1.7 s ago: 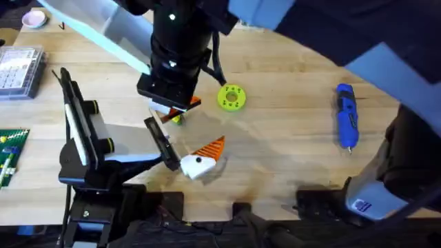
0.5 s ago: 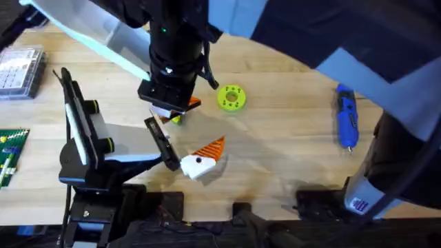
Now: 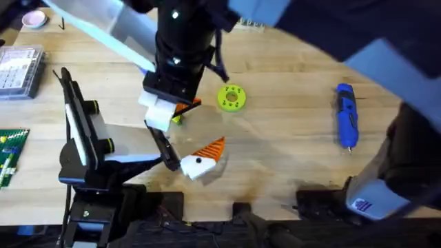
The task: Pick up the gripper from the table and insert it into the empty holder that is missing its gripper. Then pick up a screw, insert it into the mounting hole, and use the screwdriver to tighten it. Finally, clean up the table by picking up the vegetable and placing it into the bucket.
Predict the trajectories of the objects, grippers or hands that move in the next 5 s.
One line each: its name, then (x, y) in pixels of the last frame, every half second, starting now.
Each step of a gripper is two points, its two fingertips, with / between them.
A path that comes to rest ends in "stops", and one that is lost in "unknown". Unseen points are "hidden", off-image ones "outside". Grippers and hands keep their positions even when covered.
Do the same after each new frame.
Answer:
blue electric screwdriver: (347, 116) (347, 116) (347, 116) (347, 116) (347, 116) (347, 116) (347, 116) (346, 116) (354, 101) (379, 65) (397, 55)
left gripper: (201, 102)/(225, 136) (208, 111)/(217, 126) (212, 117)/(213, 119) stops
right gripper: (163, 114)/(152, 96) (237, 51)/(246, 36) (307, 19)/(336, 10) (353, 48)/(391, 50) (353, 87)/(385, 94) (331, 104)/(360, 110) (328, 106)/(357, 113) (331, 104)/(354, 110) (345, 88)/(362, 95) (370, 47)/(388, 57) (393, 27)/(412, 34)

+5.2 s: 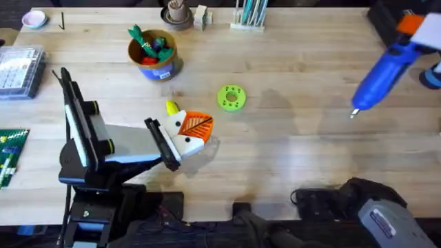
blue electric screwdriver: (398, 56) (316, 45) (227, 24) (171, 50) (161, 64) (161, 60) (159, 58) (160, 59) (161, 61) (163, 63) (178, 38)
right gripper: (398, 27)/(416, 30) (305, 41)/(326, 28) (214, 3)/(232, 0) (150, 48)/(171, 26) (142, 67)/(164, 41) (142, 65)/(163, 38) (141, 63)/(163, 36) (142, 64)/(163, 37) (142, 65)/(164, 38) (144, 65)/(165, 39) (157, 30)/(183, 16)

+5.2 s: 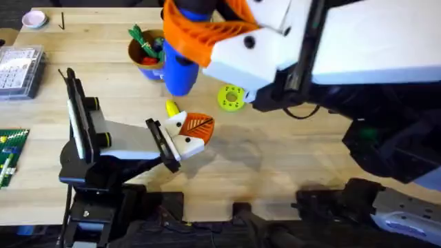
blue electric screwdriver: (187, 21) (249, 61) (276, 59) hidden (271, 59) stops
small black screw: (179, 125) (179, 125) (179, 125) (178, 123) (172, 112) (172, 112) (172, 111) (143, 107) (77, 107) hidden hidden
left gripper: (213, 118)/(214, 121) (213, 118)/(214, 121) (213, 118)/(214, 121) (212, 118)/(214, 121) (205, 108)/(221, 131) (206, 108)/(222, 131) (205, 107)/(222, 132) (181, 102)/(210, 129) (126, 101)/(173, 110) (113, 98)/(162, 98) (128, 105)/(171, 95)
right gripper: (165, 6)/(194, 0) (234, 56)/(248, 41) (259, 57)/(269, 48) (263, 70)/(266, 50) (256, 76)/(269, 45) (255, 40)/(283, 16) (254, 38)/(285, 15) (246, 51)/(276, 28) (244, 52)/(273, 29) stops

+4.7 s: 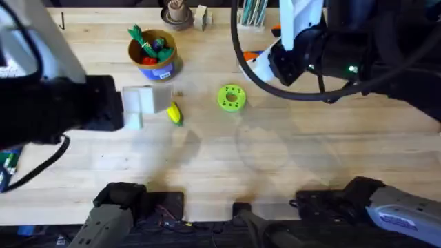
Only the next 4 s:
yellow toy corn: (174, 112) (174, 112) (174, 112) (174, 110) (171, 99) (168, 88) (156, 68) (142, 50) (142, 54)
left gripper: (118, 96)/(164, 94) (134, 110)/(175, 96) (143, 116)/(181, 100) (151, 118)/(185, 101) (153, 103)/(180, 91) (155, 88)/(176, 81) (147, 65)/(164, 60) (126, 45)/(151, 33) (112, 48)/(151, 29)
right gripper: (243, 53)/(271, 30) (243, 53)/(271, 30) (248, 50)/(277, 27) (251, 47)/(282, 25) stops

